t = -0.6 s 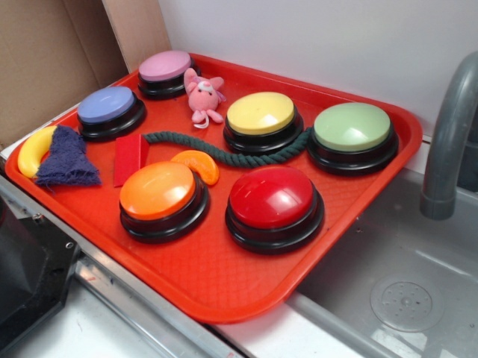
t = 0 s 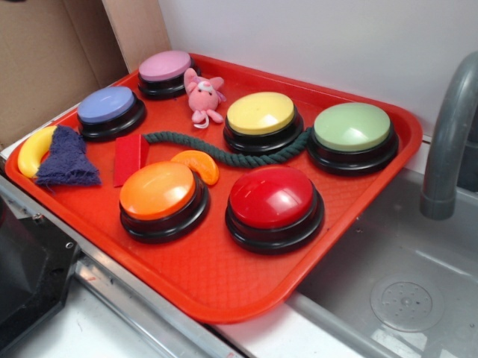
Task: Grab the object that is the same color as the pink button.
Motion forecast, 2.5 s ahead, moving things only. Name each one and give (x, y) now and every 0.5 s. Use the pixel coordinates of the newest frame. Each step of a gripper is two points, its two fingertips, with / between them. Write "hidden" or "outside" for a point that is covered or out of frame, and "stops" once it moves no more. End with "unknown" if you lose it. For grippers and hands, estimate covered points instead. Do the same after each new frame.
black robot gripper: outside outside (116, 10)/(173, 0) (141, 46)/(188, 37) (165, 81)/(202, 74) (184, 110)/(214, 103)

